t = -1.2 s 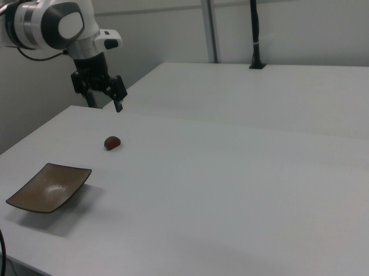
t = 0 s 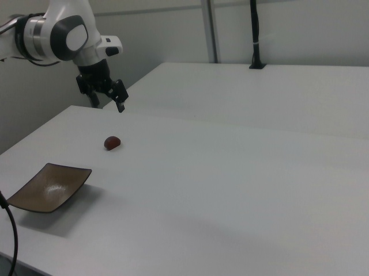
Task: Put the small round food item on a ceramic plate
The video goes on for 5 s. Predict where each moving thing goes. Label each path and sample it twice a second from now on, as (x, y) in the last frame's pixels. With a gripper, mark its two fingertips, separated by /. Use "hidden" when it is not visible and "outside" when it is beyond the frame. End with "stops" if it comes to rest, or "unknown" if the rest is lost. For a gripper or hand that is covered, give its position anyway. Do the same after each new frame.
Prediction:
small round reddish-brown food item: (112, 143) (112, 143) (112, 143) (112, 143) (112, 143) (112, 143) (112, 143) (112, 143) (112, 144) (112, 140) (110, 127)
gripper: (121, 111)/(99, 106) (121, 105)/(102, 97) (119, 107)/(104, 97) (121, 123)/(107, 113) (122, 133)/(108, 124) (122, 139)/(108, 130) (123, 142)/(110, 134) (123, 144)/(109, 136) (120, 145)/(110, 139) (119, 144)/(113, 141) (117, 133)/(111, 130)

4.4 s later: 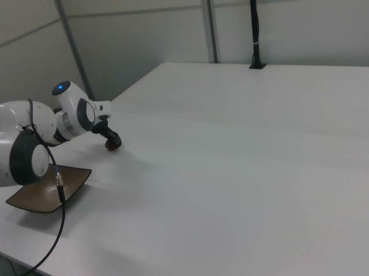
small round reddish-brown food item: (112, 144) (111, 131) (109, 118) (94, 123) (76, 131) (62, 144) (54, 163) (46, 182) (46, 189) (48, 193) (49, 195)
gripper: (119, 144)/(113, 141) (118, 140)/(112, 136) (116, 119)/(110, 116) (103, 110)/(97, 106) (85, 124)/(77, 121) (63, 150)/(54, 147) (48, 172)/(38, 170) (51, 185)/(41, 182) (54, 189)/(45, 186) (59, 189)/(41, 184) (69, 165)/(49, 158)

